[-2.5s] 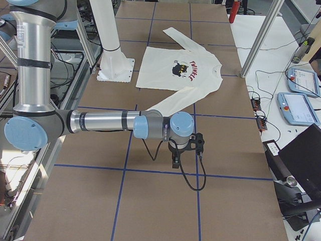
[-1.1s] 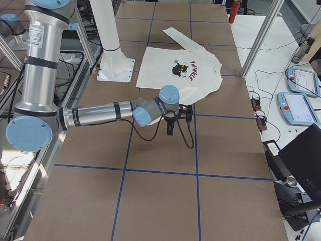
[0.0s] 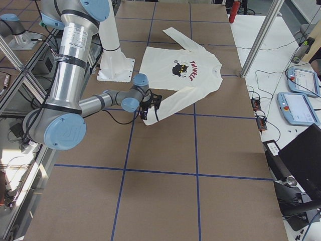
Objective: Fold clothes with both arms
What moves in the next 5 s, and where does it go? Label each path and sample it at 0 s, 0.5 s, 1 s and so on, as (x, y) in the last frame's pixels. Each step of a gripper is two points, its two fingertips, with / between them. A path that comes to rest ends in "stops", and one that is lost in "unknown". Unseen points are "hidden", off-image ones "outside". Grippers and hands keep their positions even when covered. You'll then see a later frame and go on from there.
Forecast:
robot's right gripper: (150, 108)/(146, 119) (147, 112)/(143, 123) (147, 116)/(143, 125) (146, 117)/(144, 121) (147, 114)/(147, 114) (147, 116)/(147, 117) (147, 114)/(143, 124) (147, 114)/(142, 124) (145, 118)/(143, 123) (144, 120)/(144, 120) (146, 117)/(143, 123)

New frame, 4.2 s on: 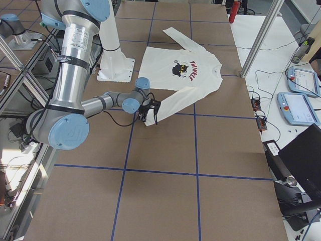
robot's right gripper: (145, 120)/(144, 121) (145, 120)/(144, 120) (146, 115)/(142, 124) (146, 115)/(142, 125) (145, 118)/(143, 124) (144, 120)/(144, 120) (152, 110)/(152, 110) (171, 90)/(171, 90) (191, 68)/(190, 69) (204, 49)/(204, 50) (202, 43)/(202, 43)

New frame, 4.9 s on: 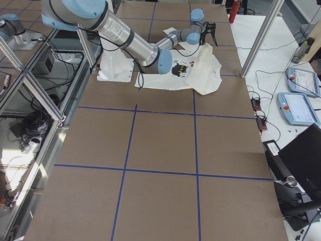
robot's left gripper: outside outside outside (192, 2)/(190, 6) (186, 14)/(186, 17) (175, 21)/(178, 25) (169, 25)/(171, 29) (167, 26)/(169, 31) (166, 27)/(169, 31) (166, 27)/(169, 32) (167, 29)/(168, 31)
robot's right gripper: (204, 44)/(204, 44) (198, 41)/(198, 42) (197, 38)/(197, 43) (197, 38)/(196, 47) (198, 51)/(197, 59) (196, 71)/(196, 80) (194, 80)/(195, 91) stops

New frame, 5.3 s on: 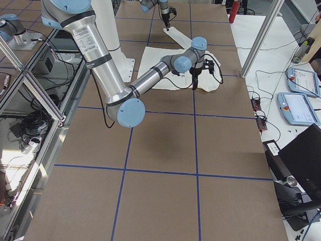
robot's left gripper: (168, 30)/(168, 31) (169, 30)/(169, 31) (178, 33)/(178, 33) (194, 35)/(194, 35) (200, 44)/(200, 44) (197, 55)/(197, 55) (197, 64)/(197, 64) (193, 75)/(194, 77) (191, 71)/(193, 74) (187, 56)/(187, 60) (178, 41)/(178, 45)
robot's right gripper: (193, 79)/(194, 89) (192, 80)/(193, 90) (184, 88)/(184, 98) (179, 96)/(178, 108) (179, 99)/(178, 111) (179, 99)/(178, 111) (179, 99)/(178, 111) (179, 100)/(179, 112) (180, 99)/(179, 111) (175, 89)/(173, 100) (164, 79)/(161, 89)

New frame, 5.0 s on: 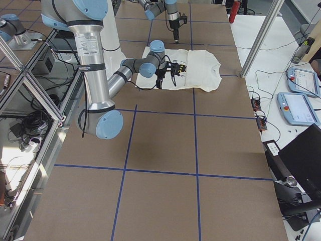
robot's left gripper: (178, 40)/(177, 45) (175, 35)/(173, 39) (175, 34)/(173, 39) (175, 34)/(173, 39) (175, 34)/(173, 39) (174, 35)/(173, 39) (174, 35)/(173, 39) (174, 35)/(173, 40) (174, 35)/(173, 40) (173, 36)/(173, 40) (160, 38)/(162, 42)
robot's right gripper: (163, 79)/(161, 89) (149, 78)/(145, 87) (139, 81)/(136, 90) (137, 83)/(134, 91) (139, 82)/(136, 90) (140, 84)/(137, 91) (140, 83)/(137, 90) (139, 83)/(137, 89) (138, 86)/(138, 87) (139, 85)/(139, 85) (141, 80)/(141, 80)

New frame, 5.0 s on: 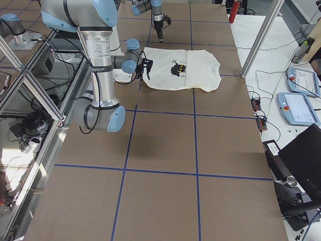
white long-sleeve printed shirt: (181, 69) (181, 69) (181, 69) (180, 69) (180, 69) (180, 69) (179, 69) (174, 69) (169, 68) (172, 69) (175, 70)
robot's left gripper: (159, 38)/(161, 43) (149, 44)/(151, 49) (147, 45)/(149, 50) (146, 46)/(148, 50) (146, 47)/(147, 50) (146, 48)/(147, 49) (145, 46)/(145, 46) (138, 43)/(138, 43) (132, 41)/(132, 41) (135, 40)/(135, 40) (150, 38)/(150, 38)
robot's right gripper: (142, 80)/(141, 80) (142, 79)/(142, 79) (142, 79)/(142, 79) (143, 79)/(143, 79) (143, 79)/(143, 79) (143, 79)/(143, 79) (143, 79)/(143, 79) (137, 78)/(137, 79) (128, 77)/(128, 78) (135, 77)/(135, 77) (154, 73)/(154, 73)

